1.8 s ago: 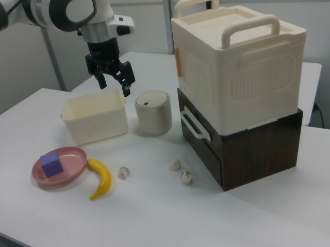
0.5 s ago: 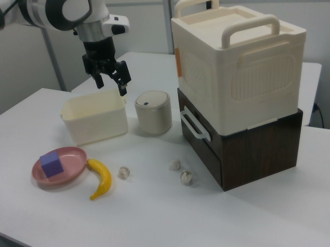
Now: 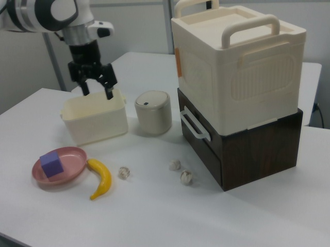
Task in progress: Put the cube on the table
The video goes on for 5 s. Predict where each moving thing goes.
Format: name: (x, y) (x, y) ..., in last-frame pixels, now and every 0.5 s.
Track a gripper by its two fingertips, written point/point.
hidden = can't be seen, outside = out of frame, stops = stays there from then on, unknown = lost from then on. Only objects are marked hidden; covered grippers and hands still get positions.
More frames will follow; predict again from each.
gripper: (110, 98)/(89, 95) (77, 110)/(56, 109) (63, 123)/(42, 123) (44, 139)/(23, 140) (58, 149)/(41, 151) (57, 155)/(40, 159) (58, 154)/(41, 157) (60, 151)/(43, 154) (55, 152)/(40, 155) (52, 158)/(44, 154) (49, 170)/(45, 164)

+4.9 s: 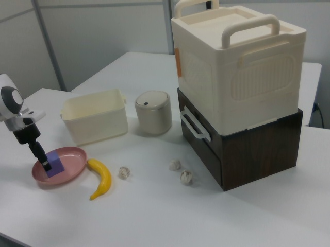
purple cube: (53, 164) (61, 161) (70, 157) (79, 151) (87, 145) (82, 150) (75, 153) (71, 155) (71, 155) (73, 155) (96, 154)
pink plate: (60, 166) (62, 165) (64, 165) (66, 165) stops
gripper: (49, 169)/(45, 163) (53, 173)/(51, 169) (63, 164)/(62, 161) (78, 153)/(78, 153) (78, 154)/(77, 149) (74, 147)/(72, 138) (75, 141)/(73, 132) (70, 149)/(68, 140) (66, 158)/(65, 149) (68, 158)/(66, 153) (75, 152)/(74, 146)

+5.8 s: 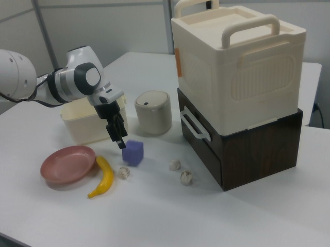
gripper: (124, 148)/(126, 137) (126, 142)/(127, 131) (127, 117)/(118, 108) (130, 99)/(116, 90) (133, 90)/(116, 82) (137, 96)/(121, 86) (121, 94)/(107, 84) (119, 95)/(102, 87) (119, 94)/(102, 87) (117, 98)/(99, 91) (116, 94)/(98, 86)

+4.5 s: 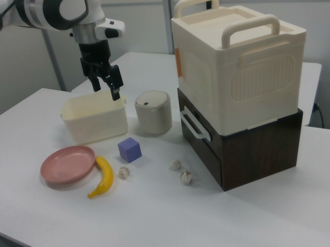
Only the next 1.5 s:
gripper: (116, 99)/(99, 91) (115, 93)/(97, 85) (115, 86)/(97, 79) (124, 95)/(106, 87)

